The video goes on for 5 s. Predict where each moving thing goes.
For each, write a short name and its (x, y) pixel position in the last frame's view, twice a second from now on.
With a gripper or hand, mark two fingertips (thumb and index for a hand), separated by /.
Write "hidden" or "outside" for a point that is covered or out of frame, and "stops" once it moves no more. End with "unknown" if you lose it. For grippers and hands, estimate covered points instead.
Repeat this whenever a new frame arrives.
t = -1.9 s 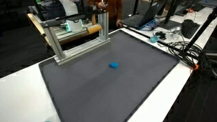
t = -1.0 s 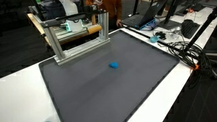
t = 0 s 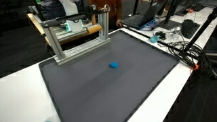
white VR controller: (106, 8) (103, 3) (103, 4) (103, 4) (103, 5) stops
hand on the left: (104, 8)/(106, 11) (101, 3)/(103, 6) (102, 4)/(104, 7) (102, 5)/(103, 8) stops
gripper: outside outside (86, 2)/outside (87, 7)/(98, 4) (87, 9)/(98, 6) (89, 10)/(98, 7) (88, 11)/(98, 8) (89, 11)/(98, 9) (89, 11)/(99, 8) (89, 11)/(98, 9) (88, 12)/(97, 11)

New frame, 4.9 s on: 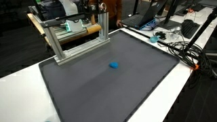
wooden roller: (93, 25) (93, 25) (93, 25) (92, 25) (93, 24) (94, 25) (94, 25) (95, 25) (100, 25) (104, 25) (105, 32)
white VR controller: (102, 7) (102, 5) (102, 3) (102, 2) (104, 3) (104, 3) (103, 3) (107, 5) (108, 7) (105, 3) hidden
hand on the left: (101, 7)/(103, 9) (101, 5)/(103, 8) (102, 3)/(103, 5) (102, 2)/(104, 4) (103, 3)/(105, 6) (103, 3)/(105, 6) (102, 3)/(104, 6) (105, 6)/(107, 9) (106, 8)/(108, 11) outside outside
gripper: (88, 12)/(97, 11) (89, 12)/(97, 11) (89, 12)/(96, 11) (88, 11)/(95, 9) (89, 11)/(94, 10) (90, 12)/(95, 11) (89, 12)/(95, 10) (90, 11)/(95, 9) (97, 11)/(102, 9) (101, 10)/(106, 8) (102, 15)/(108, 14)

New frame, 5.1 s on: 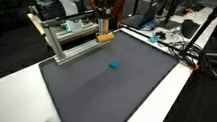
wooden roller: (105, 33) (110, 42) (116, 48) (114, 53) (112, 56) (112, 58) (113, 58) (113, 58) stops
gripper: (102, 16)/(109, 15) (107, 25)/(114, 24) (112, 32)/(119, 30) (110, 39)/(117, 37) (110, 44)/(116, 41) (111, 46)/(116, 43) (112, 46)/(117, 43) (113, 47)/(118, 44) (113, 48)/(118, 45) stops

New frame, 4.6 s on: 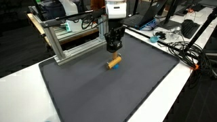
wooden roller: (115, 59) (115, 60) (115, 60) (117, 61) (121, 62) (126, 64) (129, 64) (128, 62) (127, 60) stops
gripper: (113, 49)/(118, 46) (113, 49)/(118, 46) (113, 50)/(118, 46) (114, 50)/(119, 47) (115, 51)/(121, 48) (123, 57)/(129, 54) (124, 45)/(129, 42) stops

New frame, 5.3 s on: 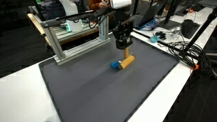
wooden roller: (126, 59) (126, 59) (126, 59) (123, 60) (123, 54) (122, 52) (118, 58) (116, 59) stops
hand on the left: (104, 3)/(107, 6) (102, 3)/(105, 5) (102, 3)/(105, 5) (100, 1)/(102, 3) outside outside (102, 5)/(104, 8) outside outside outside outside
hand on the right: outside outside (137, 16)/(140, 17) (133, 11)/(137, 10) outside outside outside outside outside outside outside
gripper: (123, 45)/(128, 42) (123, 45)/(128, 42) (123, 45)/(128, 42) (120, 47)/(125, 44) (121, 41)/(125, 38) (120, 39)/(125, 36) (116, 45)/(121, 43) (114, 47)/(119, 44) (115, 48)/(119, 45) stops

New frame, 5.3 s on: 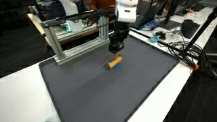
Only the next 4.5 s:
gripper: (114, 49)/(119, 46) (114, 49)/(119, 47) (115, 49)/(120, 46) (114, 49)/(119, 46) (112, 49)/(117, 46) (117, 39)/(123, 36) (114, 44)/(119, 42) (115, 46)/(119, 43) (115, 47)/(118, 44) (118, 49)/(121, 46)

